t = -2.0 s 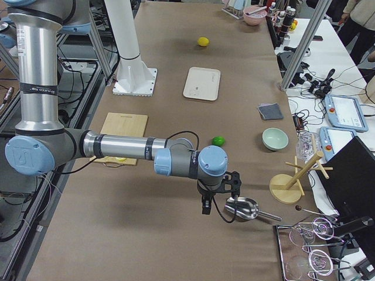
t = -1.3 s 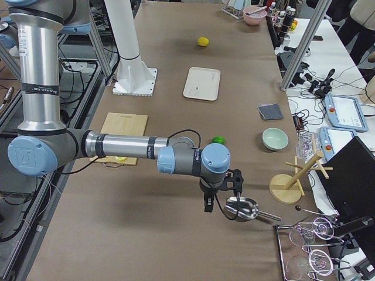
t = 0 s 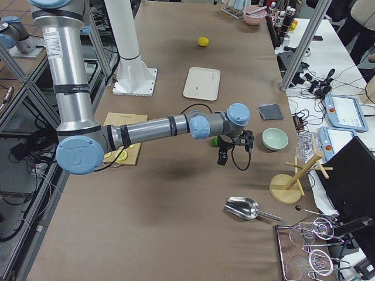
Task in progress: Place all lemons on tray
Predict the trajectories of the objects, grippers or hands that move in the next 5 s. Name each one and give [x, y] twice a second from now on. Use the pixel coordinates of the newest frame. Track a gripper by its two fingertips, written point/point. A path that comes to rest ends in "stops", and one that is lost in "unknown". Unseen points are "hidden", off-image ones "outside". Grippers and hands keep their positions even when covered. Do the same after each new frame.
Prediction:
green lemon: [219, 141] [219, 141] [219, 141] [219, 141] [219, 141] [219, 141] [219, 140] [220, 128] [219, 116] [212, 104] [205, 92]
yellow lemon: [203, 42] [203, 42] [203, 42] [203, 42] [203, 42] [203, 42] [203, 42] [203, 41] [204, 37] [209, 26] [213, 15]
left gripper: outside outside [210, 27]/[210, 23] [208, 31]/[208, 27] [206, 36]/[206, 32] [204, 40]/[204, 36] [204, 43]/[204, 39] [204, 43]/[204, 39] [206, 39]/[206, 35] [210, 28]/[210, 24] [215, 17]/[215, 13]
right gripper: [221, 165]/[221, 159] [222, 158]/[223, 152] [223, 151]/[224, 145] [223, 148]/[223, 143] [222, 147]/[222, 142] [221, 147]/[221, 141] [220, 145]/[220, 139] [222, 132]/[221, 126] [221, 120]/[219, 114] [215, 108]/[212, 102] [208, 95]/[205, 90]

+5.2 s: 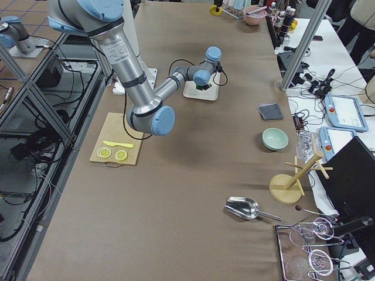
yellow lemon: [216, 10] [216, 12] [216, 15] [213, 29] [209, 48] [206, 64] [206, 71] stops
left gripper: [217, 12]/[217, 8] [217, 14]/[217, 11] [217, 17]/[217, 13] [215, 31]/[215, 27] [211, 50]/[211, 46] [208, 67]/[208, 63] [208, 73]/[208, 69] [211, 68]/[211, 63] [216, 58]/[216, 54] [219, 40]/[219, 36] [217, 20]/[217, 16]
right gripper: [204, 90]/[201, 84] [213, 97]/[209, 92] [221, 105]/[218, 99] [222, 126]/[220, 121] [221, 153]/[219, 147] [220, 177]/[220, 170] [221, 186]/[222, 179] [221, 188]/[222, 181] [221, 188]/[222, 181] [219, 190]/[220, 183] [217, 191]/[218, 184]

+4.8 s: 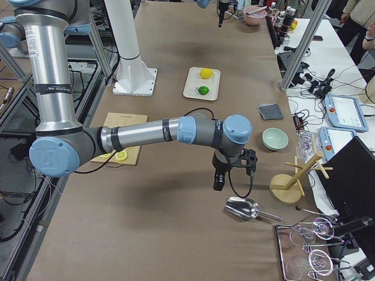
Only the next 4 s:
left gripper: [220, 28]/[220, 23] [214, 8]/[214, 5] outside outside outside outside outside outside outside

